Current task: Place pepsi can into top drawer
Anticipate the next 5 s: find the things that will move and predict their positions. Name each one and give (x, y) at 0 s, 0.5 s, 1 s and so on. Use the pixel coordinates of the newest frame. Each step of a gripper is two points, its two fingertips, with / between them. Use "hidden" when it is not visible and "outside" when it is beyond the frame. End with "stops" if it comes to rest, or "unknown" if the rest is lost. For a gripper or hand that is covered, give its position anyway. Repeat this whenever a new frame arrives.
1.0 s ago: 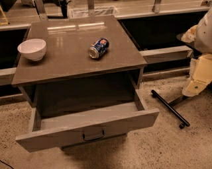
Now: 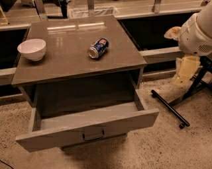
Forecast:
blue pepsi can: (98, 48) (98, 48) (98, 48) (96, 47) (96, 48) (97, 48) (96, 48) (96, 48) (97, 48) (92, 48) (93, 48)
robot gripper with yellow fingers: (165, 36)/(176, 84) (155, 34)/(170, 83) (145, 32)/(165, 82) (120, 26)/(151, 68) (99, 26)/(137, 56) (85, 30)/(126, 51) (79, 42)/(118, 55) (81, 47)/(110, 57) (83, 51)/(102, 59) (81, 54)/(97, 61) (81, 54)/(99, 62)

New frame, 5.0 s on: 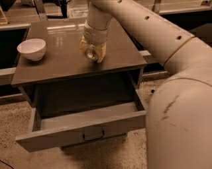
blue pepsi can: (93, 48) (104, 49) (119, 57) (128, 67) (120, 74) (98, 95) (90, 99) (92, 102) (89, 105) (84, 106) (79, 111)
robot gripper with yellow fingers: (81, 54)/(99, 62) (91, 49)/(110, 61) (106, 54)/(124, 69) (115, 64)/(130, 79) (108, 71)/(121, 86) (86, 92)/(99, 106) (79, 97)/(92, 110) (82, 100)/(94, 113) (80, 103)/(92, 114) (74, 104)/(87, 114) (68, 100)/(91, 117)

